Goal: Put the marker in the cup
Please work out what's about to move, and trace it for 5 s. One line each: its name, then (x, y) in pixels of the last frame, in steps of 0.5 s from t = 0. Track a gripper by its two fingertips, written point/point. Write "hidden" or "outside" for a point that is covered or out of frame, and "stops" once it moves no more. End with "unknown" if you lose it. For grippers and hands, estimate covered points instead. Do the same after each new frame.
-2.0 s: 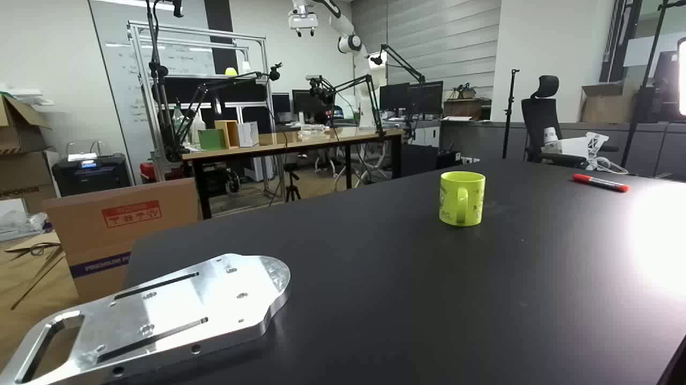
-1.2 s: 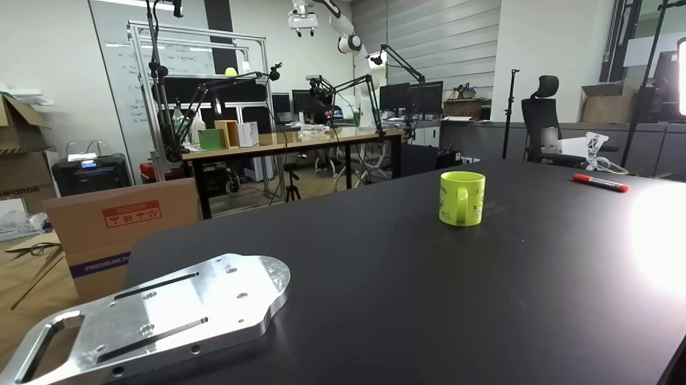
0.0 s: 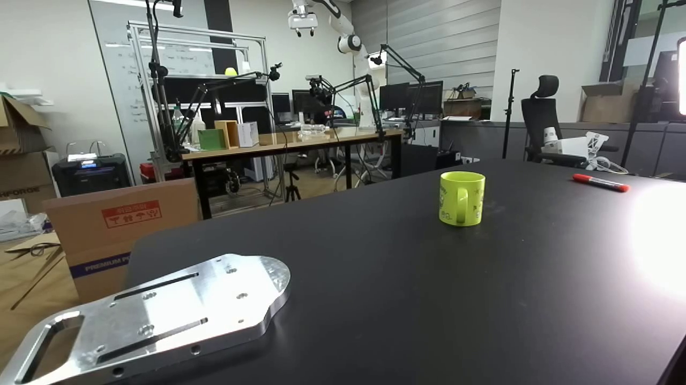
gripper: outside outside outside outside (674, 52)/(639, 53) (673, 67)/(636, 71) (669, 73)/(634, 76) (650, 105)/(620, 109) (644, 126)/(612, 132) (643, 129)/(611, 135) (642, 142)/(610, 147)

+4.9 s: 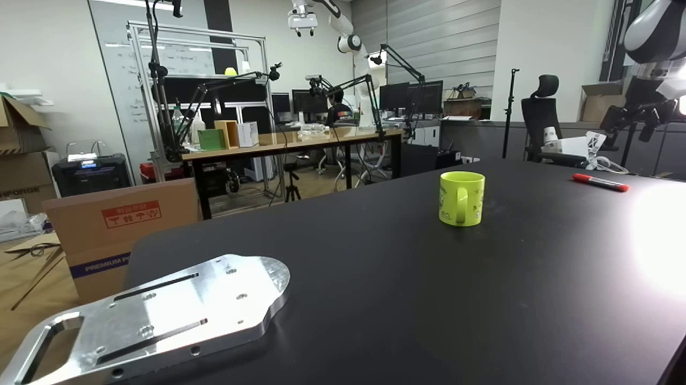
red marker: (600, 183) (600, 183) (600, 183) (600, 183) (605, 183) (613, 179) (603, 174) (573, 168) (531, 152) (506, 128) (496, 130)
gripper: (642, 139)/(610, 145) (640, 157)/(608, 161) (633, 171)/(602, 174) (624, 183)/(601, 186) (611, 180)/(603, 181) (622, 179)/(615, 179) (607, 168)/(599, 168) (583, 169)/(575, 169) (535, 152)/(527, 152) (510, 128)/(502, 127) (501, 129)/(493, 127)

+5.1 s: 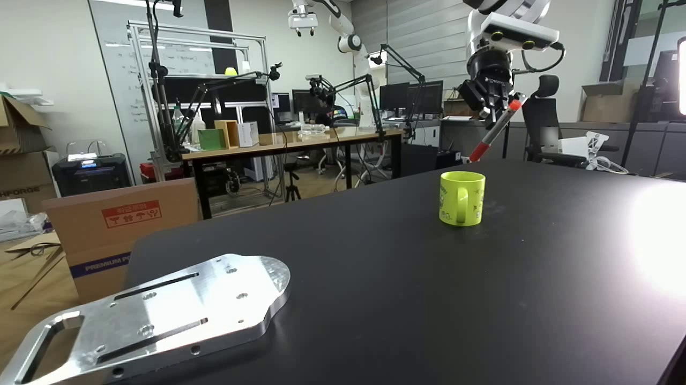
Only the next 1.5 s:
red marker: (495, 130) (487, 151) (479, 172) (472, 191)
gripper: (501, 131)/(492, 129) (499, 157)/(490, 155) (491, 176)/(478, 172) (494, 151)/(461, 140)

